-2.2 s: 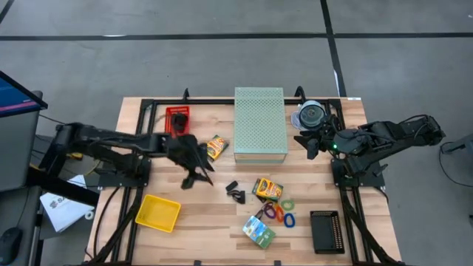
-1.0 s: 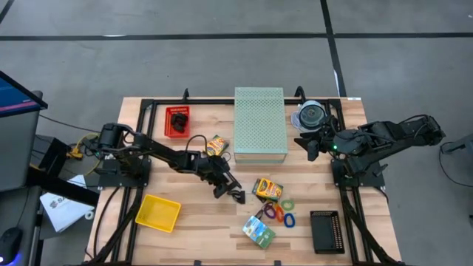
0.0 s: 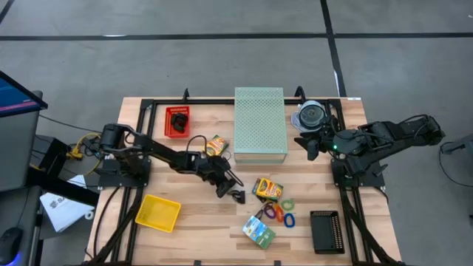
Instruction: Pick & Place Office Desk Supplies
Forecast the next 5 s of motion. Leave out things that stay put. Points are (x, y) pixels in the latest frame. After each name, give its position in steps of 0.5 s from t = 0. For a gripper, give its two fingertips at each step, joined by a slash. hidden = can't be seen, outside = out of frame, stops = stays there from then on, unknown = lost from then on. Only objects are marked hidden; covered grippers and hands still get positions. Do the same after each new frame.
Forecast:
black hair clip: (231, 184) hidden hidden hidden (180, 122) hidden (180, 123) stops
black hair clip: (234, 193) (234, 193) (234, 193) (234, 193) (234, 193) (234, 193) (234, 193) (234, 193) (234, 193) (234, 193) (209, 169)
robot's left gripper: (232, 186)/(232, 186) (206, 169)/(206, 169) (178, 131)/(178, 131) (181, 121)/(181, 121) (176, 119)/(181, 119) (196, 138)/(198, 142) (204, 182)/(202, 191) (225, 187)/(225, 197) (229, 188)/(229, 197) (229, 189)/(230, 192) (208, 175)/(208, 176)

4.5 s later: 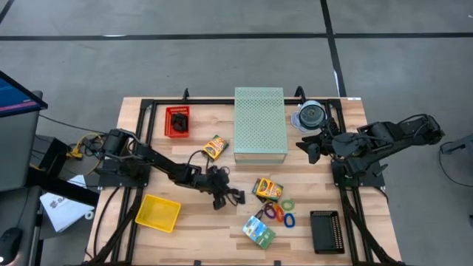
black hair clip: (234, 193) (209, 169) (189, 149) hidden hidden hidden (177, 127) stops
robot's left gripper: (229, 189)/(230, 192) (208, 175)/(208, 176) (176, 141)/(176, 141) (172, 130)/(173, 129) (172, 123)/(180, 120) (183, 125)/(191, 125) (208, 177)/(206, 184) (221, 184)/(219, 196) (233, 191)/(230, 202) (235, 195)/(233, 204) (233, 199)/(233, 199)

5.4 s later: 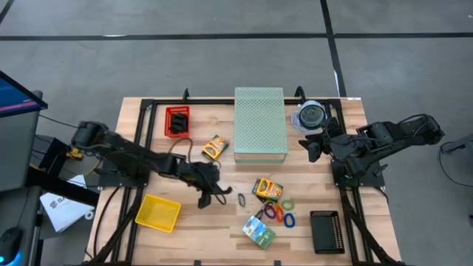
black hair clip: (226, 191) (205, 146) (188, 116) hidden hidden hidden (180, 126) stops
robot's left gripper: (222, 193)/(222, 193) (208, 147)/(208, 147) (183, 116)/(183, 116) (179, 124)/(181, 124) (175, 121)/(184, 121) (211, 155)/(212, 160) (215, 186)/(212, 198) (235, 192)/(231, 205) (242, 191)/(239, 203) (241, 197)/(240, 201) (236, 202)/(236, 202)

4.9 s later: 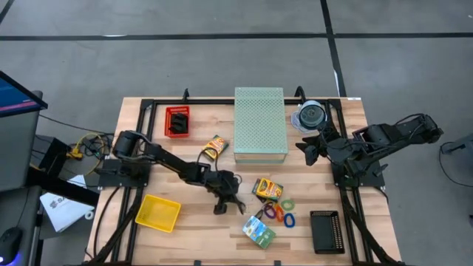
black oval hair clip: (241, 205) (221, 178) (194, 143) hidden hidden hidden (179, 124) stops
robot's left gripper: (237, 203)/(237, 203) (215, 175)/(215, 175) (178, 133)/(178, 133) (177, 124)/(177, 124) (173, 119)/(178, 118) (201, 129)/(200, 132) (199, 196)/(195, 201) (228, 210)/(224, 219) (254, 207)/(256, 219) (259, 203)/(263, 214) (261, 199)/(265, 209)
robot's right gripper: (296, 144)/(302, 140) (295, 143)/(302, 139) (296, 141)/(302, 136) (296, 140)/(302, 137) (296, 140)/(302, 136) (296, 138)/(303, 135) (296, 141)/(302, 137) (293, 155)/(299, 150) (296, 170)/(300, 162) (299, 177)/(302, 168) (299, 177)/(302, 168)

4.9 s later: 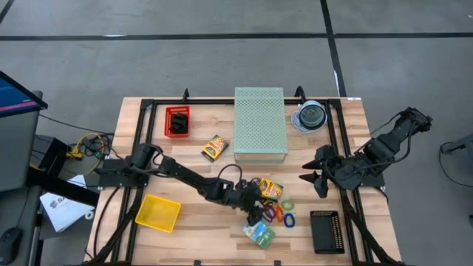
black hair clip: (267, 206) (267, 206) (267, 206) (263, 203) (260, 201) (260, 199) (260, 197) (265, 196) (260, 199) (258, 197) hidden
purple hair tie: (270, 211) (270, 211) (270, 211) (265, 208) (261, 205) (260, 203) (261, 202) (263, 202) (258, 206) (251, 206) (248, 207)
robot's left gripper: (260, 200)/(264, 211) (261, 204)/(265, 213) (266, 210)/(267, 212) (262, 199)/(262, 199) (262, 201)/(262, 201) (263, 198)/(263, 198) (262, 196)/(262, 197) (264, 196)/(264, 196) (259, 200)/(260, 200) (255, 198)/(258, 202) (244, 180)/(244, 180)
robot's right gripper: (299, 177)/(302, 168) (299, 177)/(302, 168) (300, 177)/(302, 168) (299, 176)/(302, 167) (298, 175)/(302, 166) (299, 175)/(302, 167) (298, 183)/(301, 174) (297, 185)/(300, 177) stops

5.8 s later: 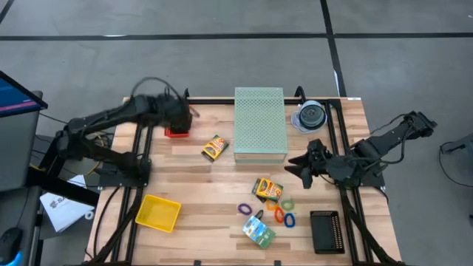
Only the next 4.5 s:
robot's left gripper: (173, 118)/(173, 118) (171, 121)/(171, 121) (174, 121)/(177, 122) (170, 114)/(179, 115) (172, 117)/(182, 119) (175, 117)/(186, 119) (202, 151)/(203, 156) (209, 207)/(204, 217) (233, 211)/(231, 223) (231, 176)/(232, 188)
robot's right gripper: (284, 167)/(288, 161) (279, 152)/(284, 148) (278, 146)/(283, 143) (278, 146)/(283, 143) (278, 147)/(283, 144) (278, 148)/(282, 144) (277, 151)/(281, 146) (278, 156)/(282, 152) (283, 183)/(285, 177) (265, 208)/(270, 203)

